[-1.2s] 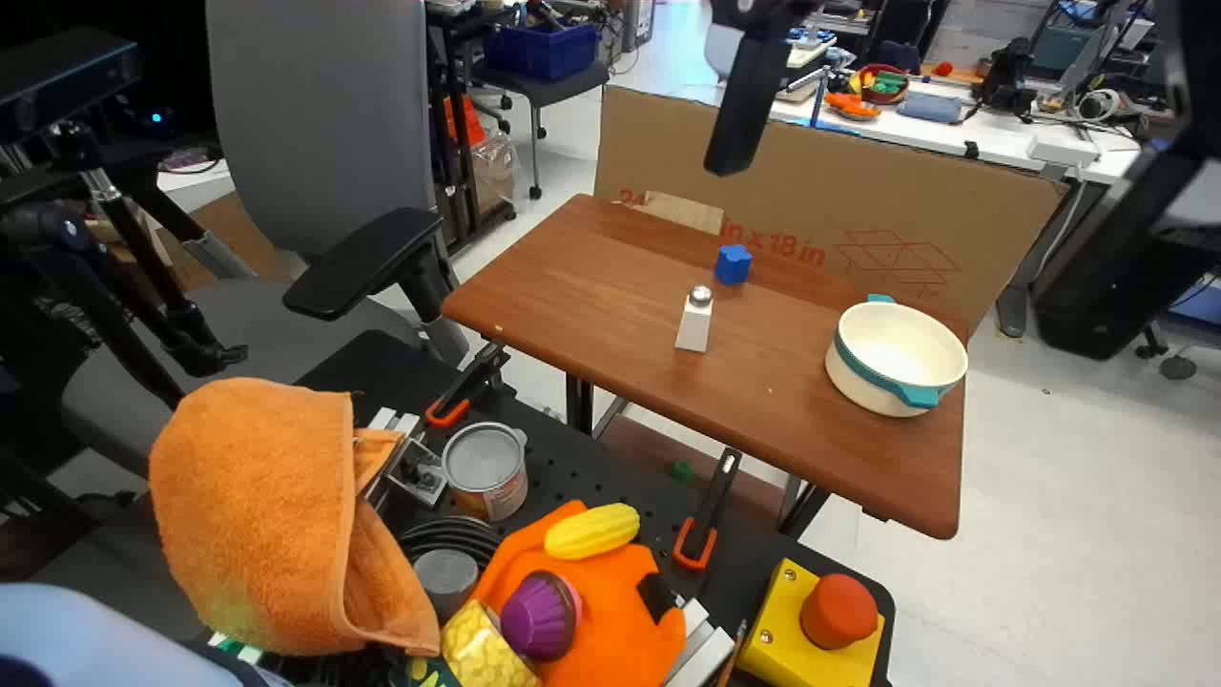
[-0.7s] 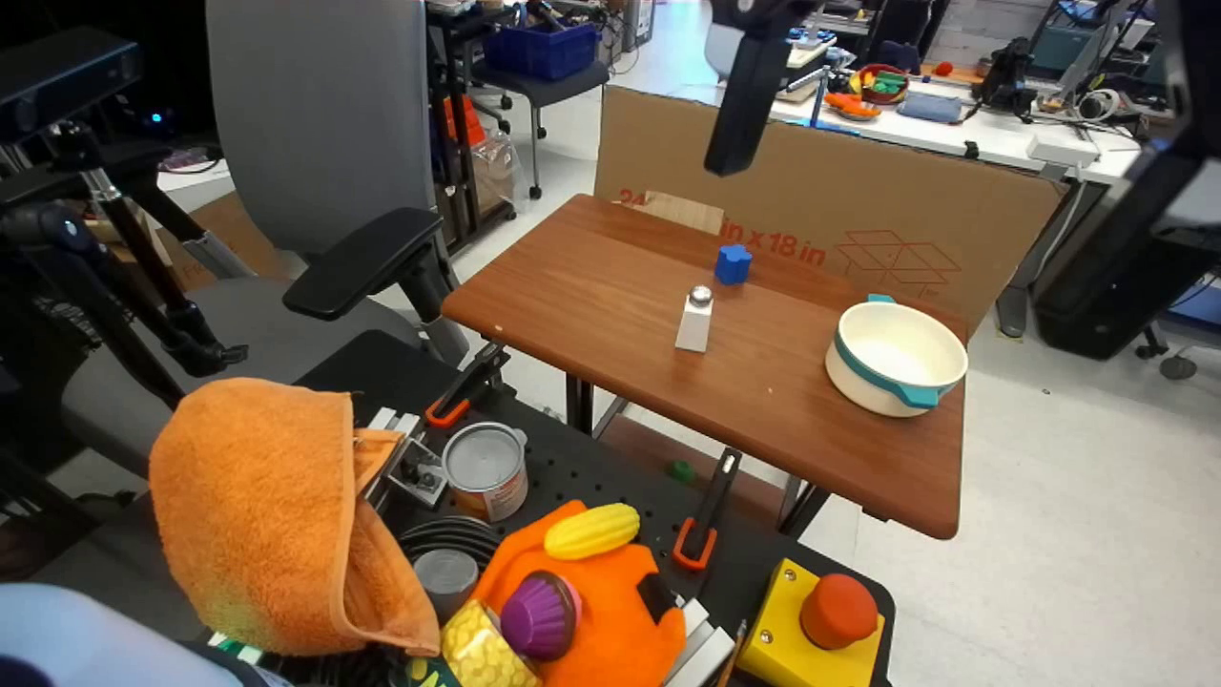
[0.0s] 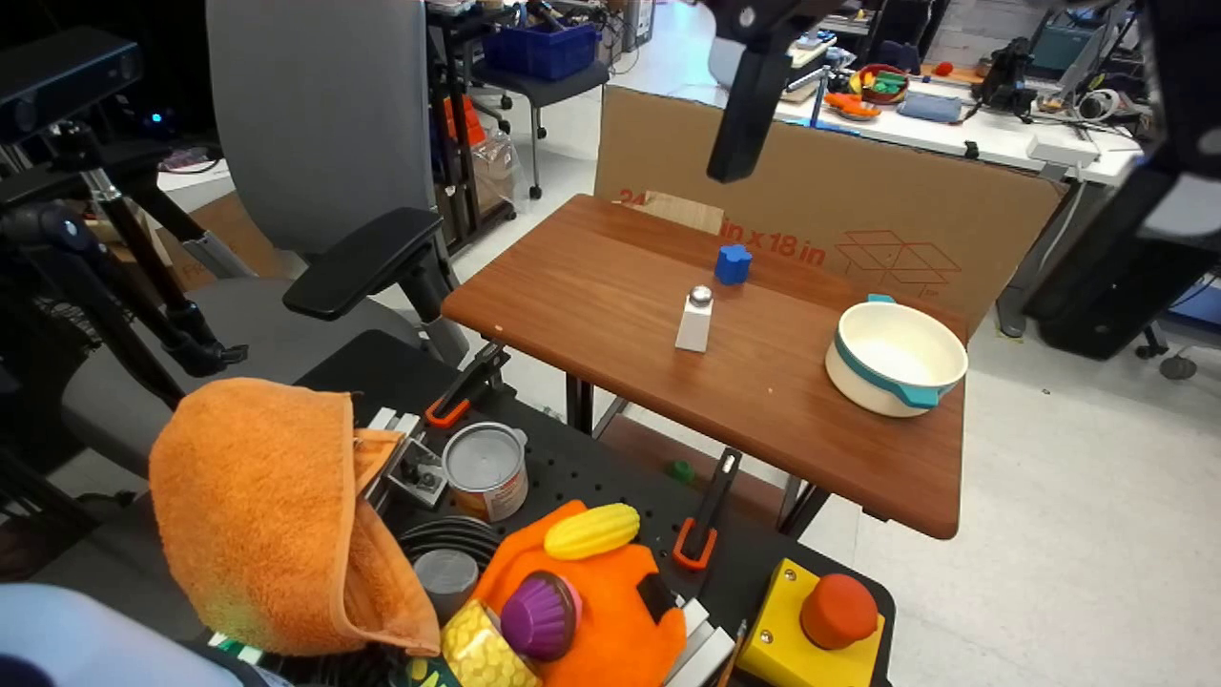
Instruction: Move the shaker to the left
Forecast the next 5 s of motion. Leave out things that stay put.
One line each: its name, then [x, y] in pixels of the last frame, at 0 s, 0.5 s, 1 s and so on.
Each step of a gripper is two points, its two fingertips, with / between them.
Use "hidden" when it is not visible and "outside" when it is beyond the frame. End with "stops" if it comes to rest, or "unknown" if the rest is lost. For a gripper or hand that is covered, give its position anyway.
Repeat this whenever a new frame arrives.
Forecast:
white shaker with silver cap: [694, 321] [694, 321] [694, 321] [694, 321] [695, 321] [696, 322] [698, 322] [640, 267] [594, 260] [581, 292] [585, 304]
gripper: [1043, 305]/[752, 186] [918, 226]/[772, 165] [774, 230]/[688, 198] [760, 265]/[687, 242] [740, 306]/[671, 287] [727, 322]/[683, 312] [716, 324]/[689, 318] [658, 252]/[631, 247] [599, 248]/[571, 244] [593, 294]/[566, 291] [600, 296]/[573, 294]

